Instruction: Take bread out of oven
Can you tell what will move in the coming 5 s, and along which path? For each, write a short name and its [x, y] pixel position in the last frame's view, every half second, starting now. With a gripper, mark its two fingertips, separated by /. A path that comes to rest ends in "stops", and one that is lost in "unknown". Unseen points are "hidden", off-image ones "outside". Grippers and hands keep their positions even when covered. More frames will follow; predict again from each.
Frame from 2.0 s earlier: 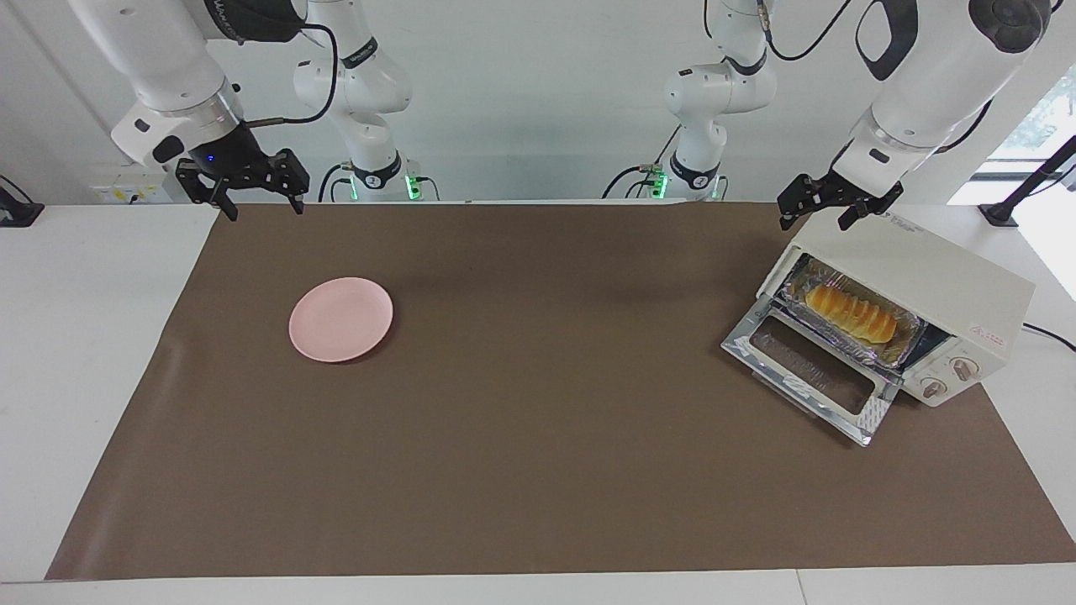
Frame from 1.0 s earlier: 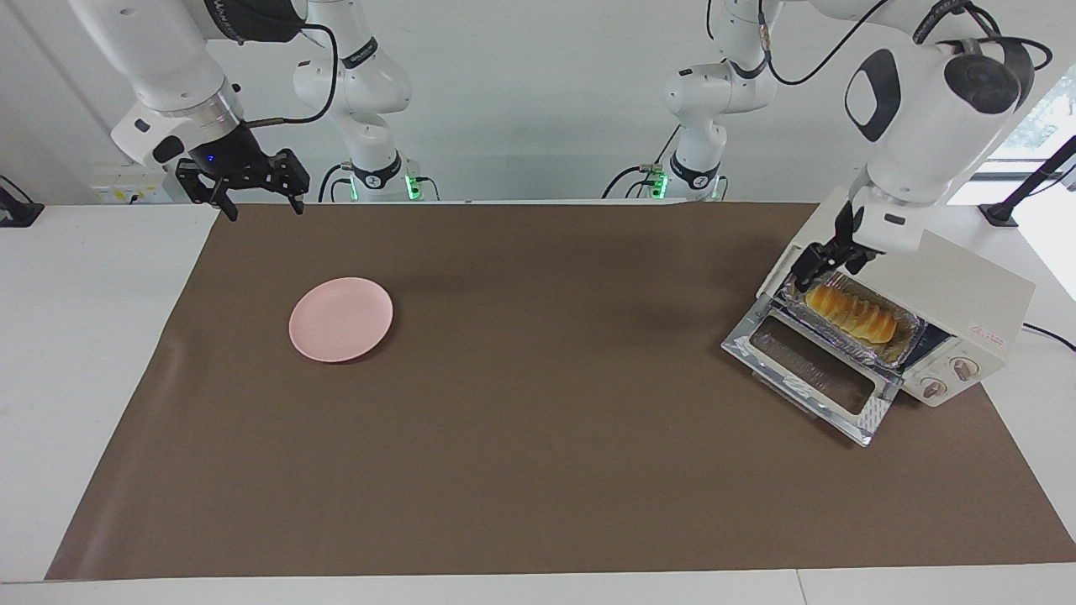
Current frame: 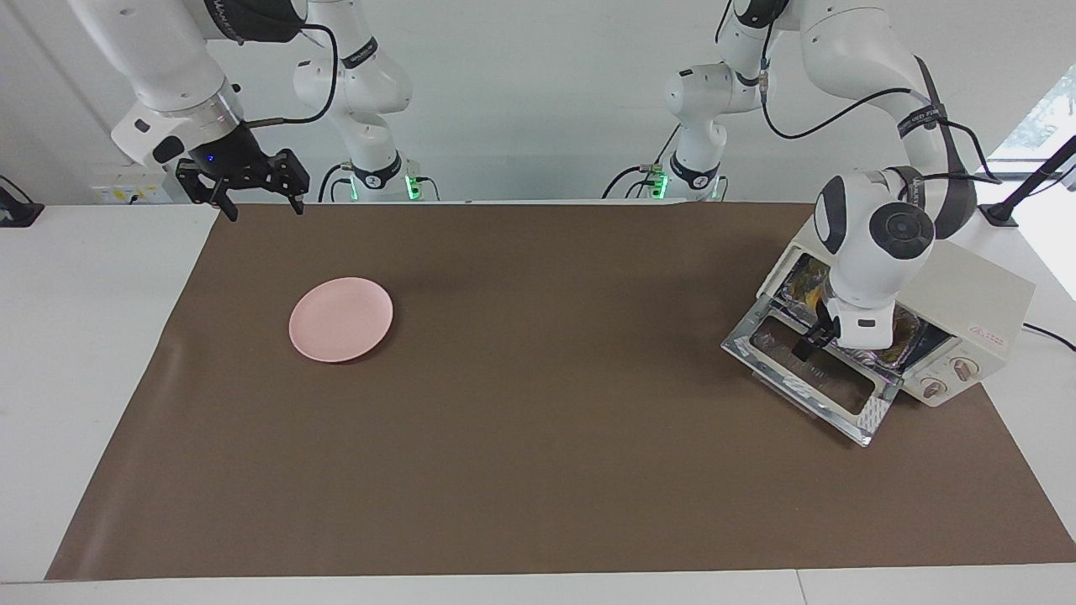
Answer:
ridged yellow bread loaf: [851, 313] [851, 313] [844, 351] [775, 363] [607, 341] stops
aluminium foil tray: [847, 314] [847, 314] [838, 348] [775, 361] [607, 336] [602, 339] stops
robot's left gripper: [806, 357]/[839, 327] [809, 344]/[822, 332] [797, 351]/[798, 351] [619, 341]/[620, 341] [569, 331]/[570, 331] [565, 335]/[566, 335] [569, 339]/[600, 338] [730, 281]/[782, 270] [780, 233]/[829, 220] [784, 236]/[833, 222] [789, 222]/[840, 212]
robot's right gripper: [236, 215]/[297, 210] [236, 215]/[297, 210] [235, 215]/[297, 210] [235, 215]/[296, 210] [226, 214]/[287, 210] [226, 214]/[287, 210] [229, 215]/[290, 210] [305, 227]/[365, 225] [440, 292]/[492, 294] [519, 333]/[566, 341] [535, 344]/[581, 350]

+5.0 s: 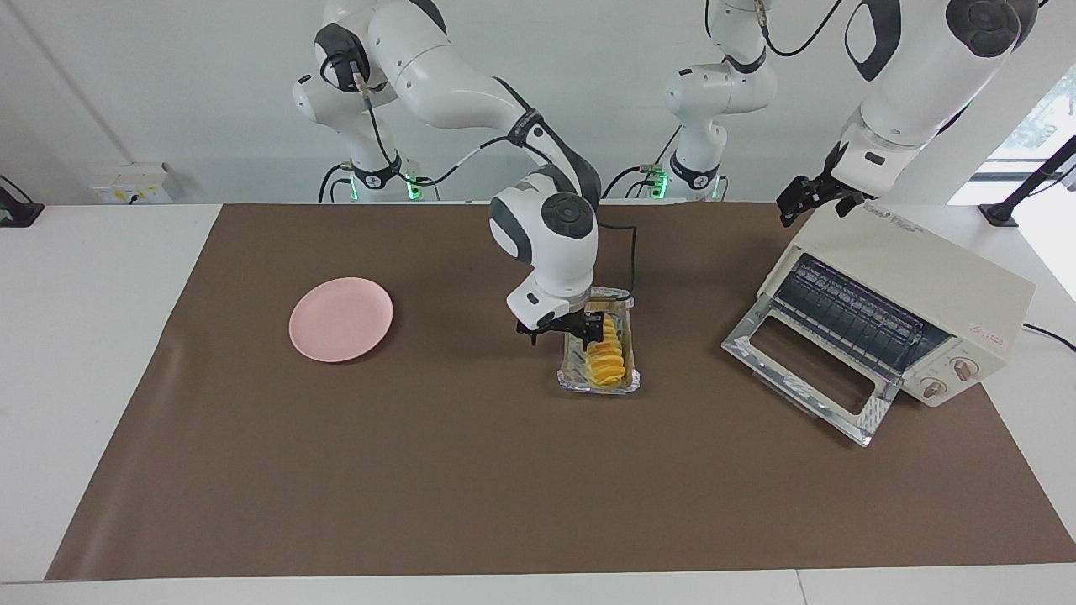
ridged yellow bread loaf: [602, 348] [602, 348] [593, 349] [538, 364] [377, 412] [352, 441] [356, 449] [356, 449] [356, 450] [354, 452] [347, 440]
aluminium foil tray: [599, 339] [596, 339] [591, 343] [536, 359] [366, 404] [342, 434] [343, 442] stops
robot's right gripper: [535, 344]/[582, 350] [544, 349]/[569, 352] [557, 350]/[558, 350] [472, 369]/[472, 369] [313, 417]/[313, 416] [303, 446]/[304, 446] [298, 450]/[320, 447] [289, 430]/[345, 419] [313, 444]/[366, 434] [332, 444]/[359, 440] [341, 432]/[346, 431]

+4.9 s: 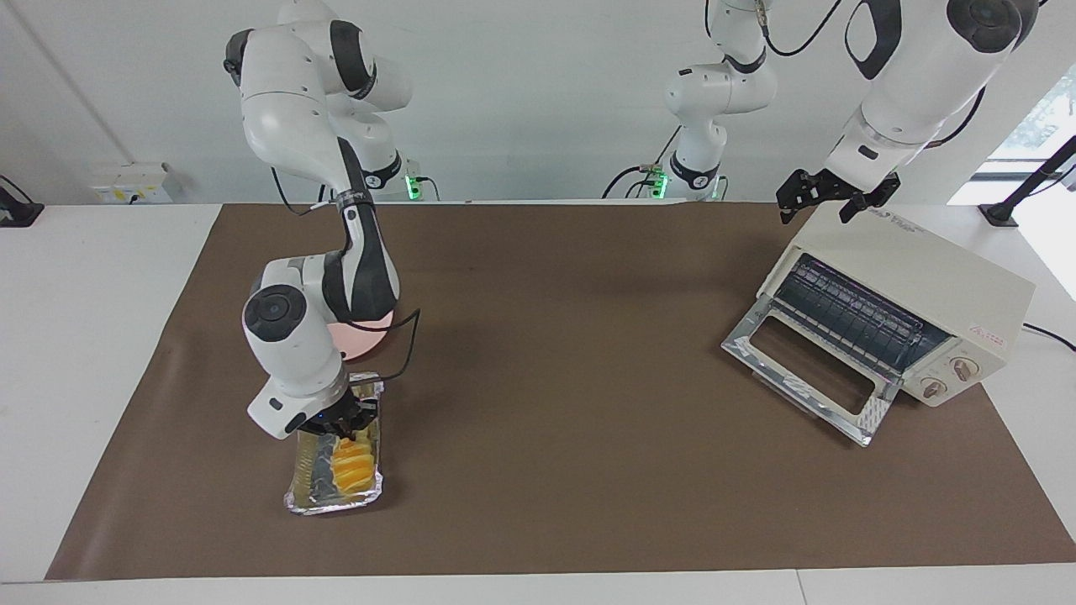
ridged yellow bread loaf: [351, 452] [332, 395] [335, 334] [344, 319] stops
robot's right gripper: [343, 437]/[349, 436] [324, 374]/[329, 374] [330, 305]/[335, 304] [340, 310]/[344, 310] [346, 318]/[351, 317] [330, 309]/[363, 306] [282, 264]/[337, 257] [242, 211]/[305, 201] [215, 213]/[279, 202] [221, 244]/[282, 233] [209, 219]/[272, 209]

